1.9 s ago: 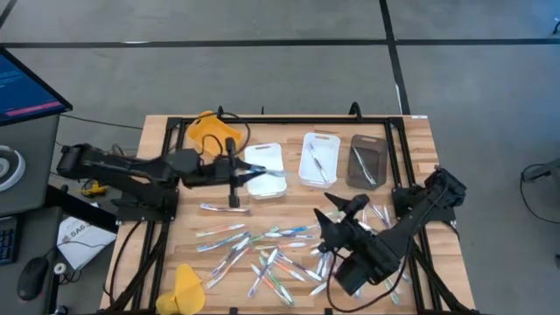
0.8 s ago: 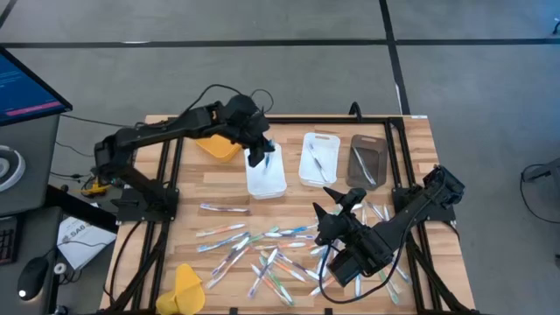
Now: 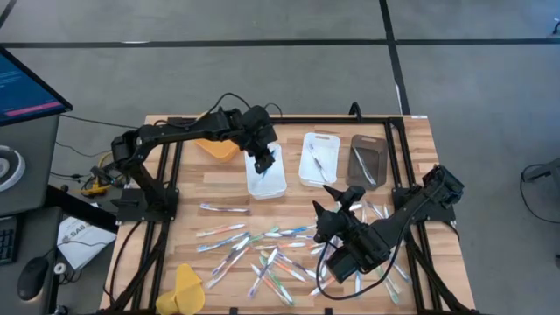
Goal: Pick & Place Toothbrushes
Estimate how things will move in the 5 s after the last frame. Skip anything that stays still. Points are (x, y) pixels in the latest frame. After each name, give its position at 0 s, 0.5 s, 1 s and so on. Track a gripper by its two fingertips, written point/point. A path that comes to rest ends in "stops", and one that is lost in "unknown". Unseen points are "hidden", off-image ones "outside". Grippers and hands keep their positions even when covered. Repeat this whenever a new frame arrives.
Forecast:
blue and white toothbrush: (268, 164) (263, 169) (263, 171) (264, 171) (265, 171) (269, 173) stops
robot's left gripper: (272, 160)/(273, 161) (271, 157)/(272, 159) (268, 161)/(269, 163) (269, 163)/(270, 164) (270, 162)/(271, 163) (270, 160)/(271, 165) (269, 158)/(272, 164) (261, 155)/(262, 162) (233, 187)/(233, 194) (232, 195)/(230, 204) (236, 194)/(233, 206)
robot's right gripper: (313, 200)/(323, 186) (313, 199)/(323, 185) (313, 197)/(323, 182) (312, 193)/(322, 178) (314, 189)/(323, 175) (314, 189)/(323, 175) (314, 189)/(323, 175) (321, 212)/(327, 197) (322, 217)/(328, 202) (319, 207)/(325, 192) (319, 206)/(325, 191)

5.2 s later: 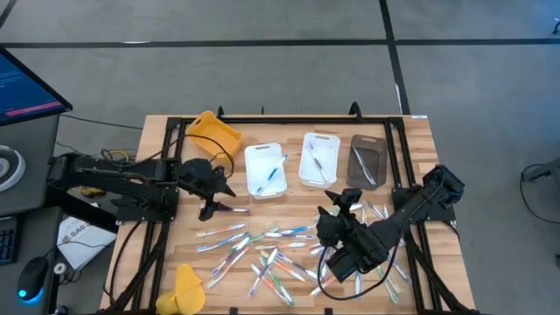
orange and white toothbrush: (220, 230) (220, 230) (220, 230) (222, 231) (224, 232) (226, 225) (225, 185) (225, 145) (222, 136) (218, 135) (217, 135)
robot's left gripper: (235, 199)/(232, 212) (226, 227)/(222, 238) (217, 223)/(215, 234) (210, 224)/(209, 233) (208, 229)/(208, 230) (218, 230)/(218, 230) (234, 192)/(234, 192) (217, 139)/(217, 140) (207, 132)/(207, 132) stops
robot's right gripper: (318, 206)/(325, 191) (318, 207)/(324, 192) (318, 207)/(324, 192) (317, 206)/(324, 191) (316, 203)/(323, 188) (316, 202)/(323, 188) (315, 202)/(322, 187) (313, 198)/(321, 184) (313, 192)/(321, 178) stops

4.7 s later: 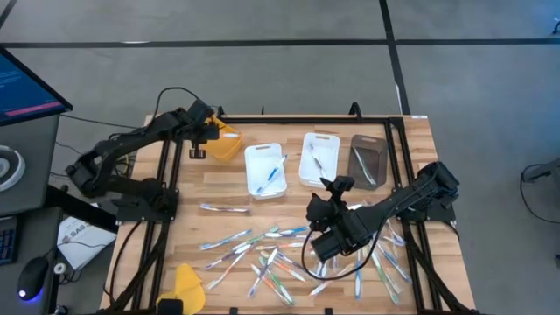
robot's left gripper: (205, 134)/(205, 135) (206, 133)/(206, 134) (209, 136)/(209, 136) (213, 136)/(213, 136) (210, 133)/(210, 133) (212, 134)/(212, 135) (213, 138)/(213, 139) (213, 137)/(213, 139) (213, 136)/(214, 141) (202, 131)/(202, 137) (214, 140)/(215, 147)
robot's right gripper: (313, 192)/(320, 178) (313, 193)/(320, 178) (313, 193)/(320, 178) (313, 193)/(320, 178) (313, 193)/(320, 178) (313, 192)/(320, 178) (313, 192)/(320, 178) (312, 192)/(320, 178) (312, 192)/(320, 178) (312, 193)/(319, 179) (318, 208)/(323, 192)

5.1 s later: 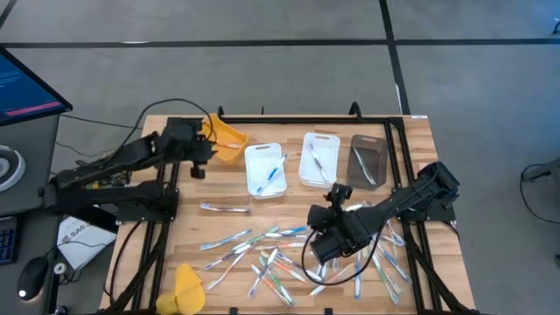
green and white toothbrush: (339, 211) (339, 211) (339, 211) (339, 211) (339, 211) (339, 211) (338, 209) (337, 207) (338, 202) (342, 187) (346, 167)
robot's left gripper: (217, 144)/(217, 150) (235, 184)/(233, 191) (240, 214)/(237, 220) (240, 217)/(237, 224) (241, 217)/(238, 224) (239, 219)/(236, 225) (240, 219)/(237, 225) (240, 219)/(237, 225) (240, 219)/(237, 225) (240, 219)/(237, 225) (246, 187)/(246, 194)
robot's right gripper: (318, 212)/(324, 196) (322, 224)/(323, 209) (338, 216)/(340, 201) (350, 217)/(352, 202) (352, 215)/(353, 200) (349, 213)/(350, 199) (347, 209)/(348, 203) (347, 208)/(347, 207) (345, 206)/(345, 205) (356, 198)/(356, 197) (357, 182)/(358, 181)

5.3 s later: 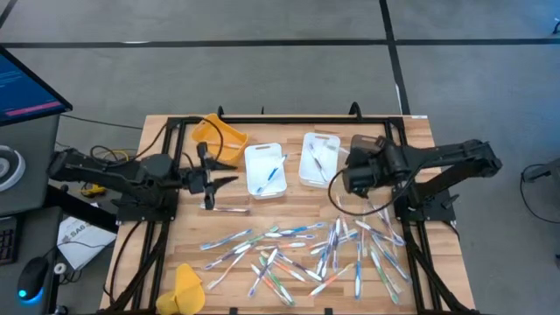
green and white toothbrush: (348, 153) (357, 137) (377, 129) (381, 126) (381, 125) (380, 126) (380, 126) (380, 126) (376, 131) (369, 140) (362, 149)
robot's left gripper: (239, 167)/(239, 175) (241, 142)/(243, 149) (240, 116)/(242, 122) (236, 123)/(238, 129) (226, 147)/(227, 152) (225, 147)/(227, 152) (227, 147)/(228, 152) (222, 154)/(223, 160) (219, 129)/(221, 134) (237, 139)/(238, 145) (258, 179)/(256, 185)
robot's right gripper: (362, 162)/(362, 161) (370, 148)/(371, 147) (390, 144)/(391, 143) (393, 138)/(394, 137) (392, 138)/(393, 136) (392, 137)/(393, 136) (392, 137)/(393, 136) (392, 137)/(393, 136) (390, 141)/(391, 141) (382, 158)/(383, 158) (371, 162)/(372, 161)

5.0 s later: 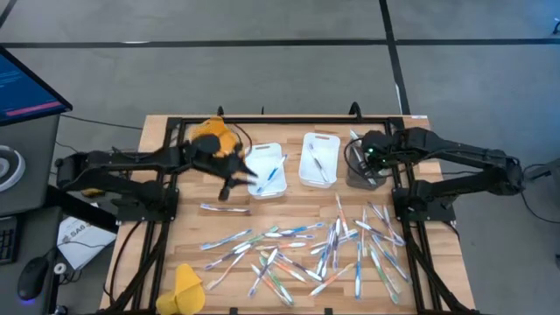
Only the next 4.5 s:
green and white toothbrush: (362, 149) (364, 154) (366, 160) (368, 164) (369, 164) (370, 164) (370, 163) stops
robot's left gripper: (258, 179)/(256, 185) (250, 226)/(246, 232) (253, 220)/(250, 226) (254, 218)/(252, 224) (249, 227)/(247, 233) stops
robot's right gripper: (371, 162)/(372, 161) (371, 173)/(372, 172) (370, 170)/(371, 169) (375, 166)/(378, 165) (378, 166)/(381, 164) (377, 165)/(380, 163) (361, 164)/(363, 161) (356, 164)/(357, 162) (358, 162)/(360, 159) (357, 158)/(359, 156)

